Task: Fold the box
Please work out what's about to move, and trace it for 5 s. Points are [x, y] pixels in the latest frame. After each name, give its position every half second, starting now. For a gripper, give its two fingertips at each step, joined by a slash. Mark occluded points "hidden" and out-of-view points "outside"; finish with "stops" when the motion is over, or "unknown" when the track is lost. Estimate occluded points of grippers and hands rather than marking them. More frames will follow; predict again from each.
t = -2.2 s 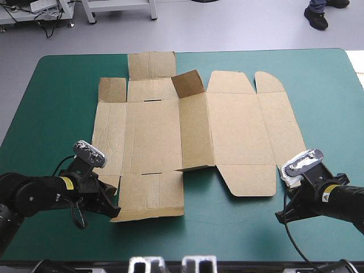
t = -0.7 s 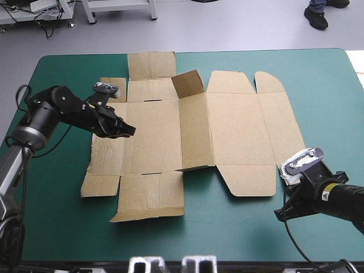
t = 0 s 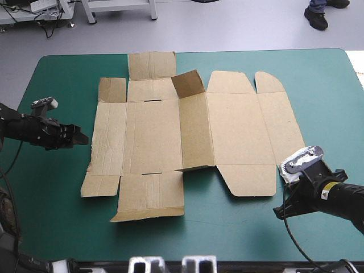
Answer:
brown cardboard box: [191, 135] [191, 135] [191, 135] [198, 133] [203, 130] [203, 128] [174, 159] [174, 165] [182, 165] [177, 168] [172, 165]
left gripper: [84, 141]/[88, 140] [96, 156]/[102, 151] [112, 150]/[116, 147] [120, 147]/[123, 144] [124, 137]/[127, 136] [117, 107]/[120, 109] [128, 98]/[130, 101] [136, 100]/[138, 103] [144, 102]/[145, 106] [144, 105]/[144, 108] [140, 103]/[141, 106]
right gripper: [286, 188]/[289, 184] [285, 188]/[288, 184] [282, 188]/[285, 184] [282, 187]/[285, 184] [281, 185]/[283, 181] [276, 172]/[279, 169] [277, 153]/[280, 150] [272, 121]/[275, 117] [265, 86]/[268, 82] [253, 60]/[256, 56] [243, 74]/[246, 71]

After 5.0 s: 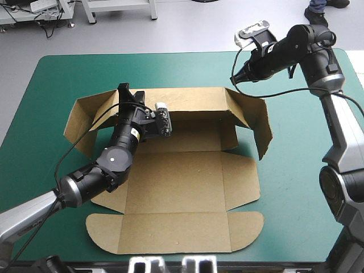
brown cardboard box: [172, 165] [172, 165] [171, 165] [171, 164] [170, 163] [169, 164] [169, 166] [169, 174] [165, 177] [166, 175] [171, 173]
left gripper: [140, 103]/[140, 106] [142, 105]/[142, 108] [140, 104]/[141, 108] [142, 101]/[143, 105] [144, 100]/[145, 103] [146, 101]/[146, 104] [147, 103]/[148, 106] [151, 110]/[151, 113] [151, 112]/[151, 115] [152, 108]/[152, 111] [152, 104]/[153, 107]
right gripper: [243, 73]/[246, 70] [238, 87]/[241, 85] [234, 101]/[237, 98] [239, 102]/[242, 100] [239, 112]/[242, 110] [234, 124]/[236, 121] [230, 133]/[230, 129] [230, 142]/[230, 139] [225, 155]/[225, 151] [224, 152]/[224, 149] [222, 145]/[222, 141]

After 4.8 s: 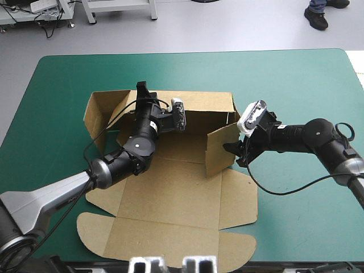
brown cardboard box: [167, 173] [175, 172] [177, 174] [175, 175] [187, 185] [189, 182] [209, 180] [218, 181] [218, 176] [215, 171] [212, 168]
left gripper: [153, 104]/[154, 107] [152, 103]/[152, 106] [153, 112]/[154, 116] [155, 119]/[155, 123] [162, 130]/[165, 152] [143, 131]/[158, 164] [110, 112]/[118, 125] [84, 103]/[86, 107] [78, 104]/[80, 108] stops
right gripper: [224, 148]/[224, 144] [220, 142]/[220, 138] [214, 136]/[213, 133] [225, 130]/[225, 127] [222, 130]/[222, 127] [226, 124]/[228, 121] [243, 118]/[246, 115] [253, 119]/[257, 117] [244, 109]/[249, 107] [235, 100]/[240, 97] [231, 95]/[236, 92]

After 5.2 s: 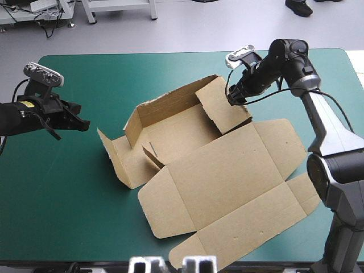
brown cardboard box: [210, 167] [211, 167] [213, 160] [217, 127] [224, 112] [231, 112] [241, 111] [238, 110] [226, 111] [217, 114] [207, 118]
left gripper: [79, 105]/[81, 109] [81, 106]/[82, 110] [79, 104]/[81, 108] [74, 100]/[76, 104] [102, 96]/[103, 99] [134, 88]/[134, 91] [151, 88]/[151, 91] [158, 85]/[159, 89] [158, 83]/[159, 87] [160, 81]/[160, 85] [161, 74]/[162, 78]
right gripper: [229, 93]/[234, 90] [226, 115]/[238, 108] [236, 102]/[241, 99] [259, 65]/[265, 63] [280, 46]/[287, 47] [286, 49]/[293, 50] [288, 51]/[295, 52] [275, 52]/[282, 53] [259, 55]/[265, 55] [251, 59]/[256, 59] [245, 68]/[250, 67]

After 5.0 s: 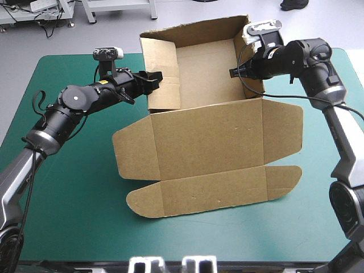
brown cardboard box: [207, 118] [203, 141] [205, 151] [204, 164] [204, 174] [201, 179] [200, 177] [200, 177] [200, 177] [200, 177] [238, 162]
left gripper: [162, 74]/[162, 78] [156, 89]/[159, 93] [155, 102]/[159, 105] [151, 115]/[157, 116] [150, 126]/[157, 126] [150, 130]/[159, 130] [149, 101]/[156, 99] [100, 113]/[104, 116] [73, 180]/[76, 183] [66, 192]/[69, 195] [66, 192]/[69, 196]
right gripper: [245, 68]/[250, 68] [243, 94]/[249, 93] [241, 101]/[247, 101] [239, 113]/[244, 112] [238, 124]/[244, 123] [238, 132]/[247, 129] [234, 113]/[242, 111] [238, 110]/[246, 108] [236, 112]/[244, 111] [232, 122]/[250, 117] [274, 110]/[289, 107]

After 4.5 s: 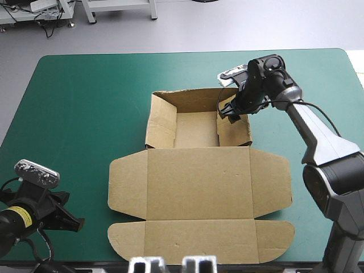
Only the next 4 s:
brown cardboard box: [200, 177] [242, 161] [284, 146] [312, 141] [312, 139] stops
left gripper: [66, 192]/[69, 196] [66, 192]/[69, 196] [66, 192]/[69, 196] [67, 192]/[70, 196] [66, 192]/[69, 196] [68, 190]/[71, 194] [71, 189]/[74, 192] [75, 191]/[78, 195] [78, 194]/[81, 197]
right gripper: [231, 122]/[250, 118] [278, 109]/[292, 106] [325, 95]/[335, 94] [360, 97]/[363, 95] outside outside [283, 110]/[287, 106] [296, 186]/[299, 182] [305, 201]/[308, 198]

